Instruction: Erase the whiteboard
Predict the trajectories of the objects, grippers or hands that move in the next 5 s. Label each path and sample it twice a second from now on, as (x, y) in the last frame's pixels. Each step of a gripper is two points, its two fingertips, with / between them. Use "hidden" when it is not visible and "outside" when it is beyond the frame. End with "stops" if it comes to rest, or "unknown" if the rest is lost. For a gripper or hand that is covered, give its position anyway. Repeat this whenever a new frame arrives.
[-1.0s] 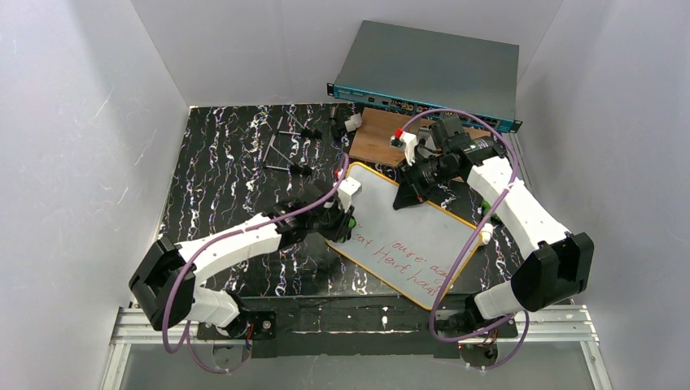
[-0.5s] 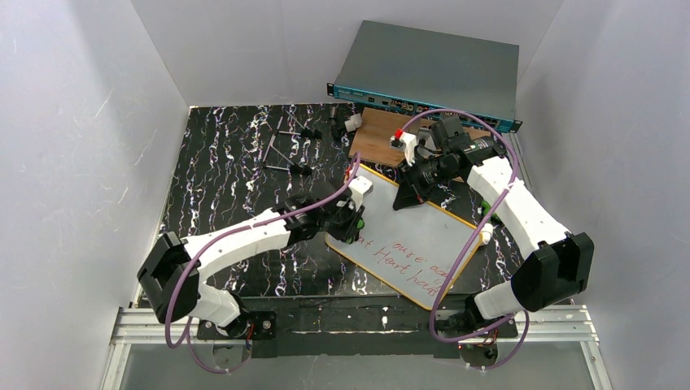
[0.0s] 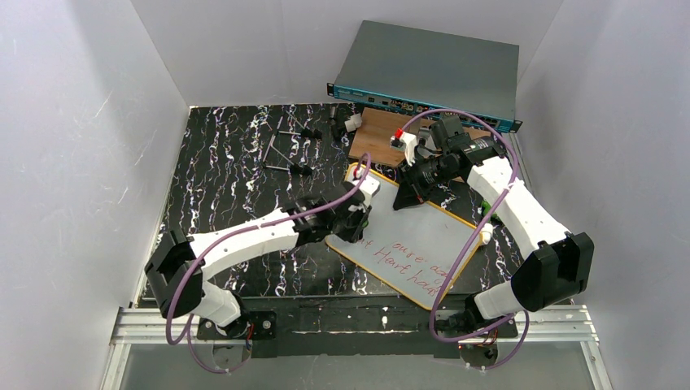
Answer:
yellow-framed whiteboard: (401, 236) (401, 236) (401, 236) (401, 236) (401, 237) (397, 232) (392, 221) (389, 219) stops
green and black eraser: (362, 223) hidden hidden hidden hidden hidden (336, 230) (333, 229) (339, 231) (341, 232) (346, 232)
robot's left gripper: (353, 226)/(359, 229) (346, 235)/(351, 238) (355, 232)/(360, 235) (360, 242)/(365, 246) (359, 236)/(365, 240) (344, 237)/(350, 240) (324, 230)/(329, 232) (334, 235)/(340, 237) (338, 234)/(343, 236) (339, 235)/(344, 237) (350, 234)/(355, 236)
robot's right gripper: (394, 206)/(394, 205) (393, 206)/(394, 206) (393, 206)/(394, 206) (393, 206)/(393, 206) (393, 207)/(393, 207) (391, 206)/(391, 206) (385, 189)/(385, 188) (381, 192)/(382, 191) stops

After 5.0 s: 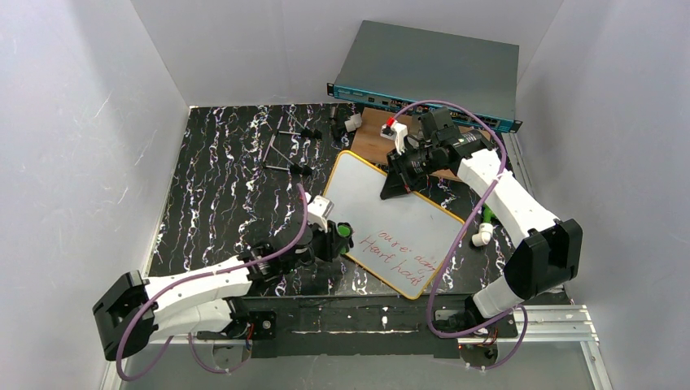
green and black eraser: (344, 232) (381, 238) (382, 235) (377, 230) (384, 234) (382, 232) (390, 241) (392, 249) (383, 242) hidden hidden
robot's left gripper: (342, 236)/(347, 238) (376, 238)/(382, 242) (368, 230)/(374, 233) (378, 234)/(383, 238) (369, 228)/(374, 232) (385, 239)/(390, 243) (369, 231)/(374, 235) (383, 250)/(387, 254) (372, 240)/(377, 244) (391, 249)/(395, 254) (382, 242)/(387, 246)

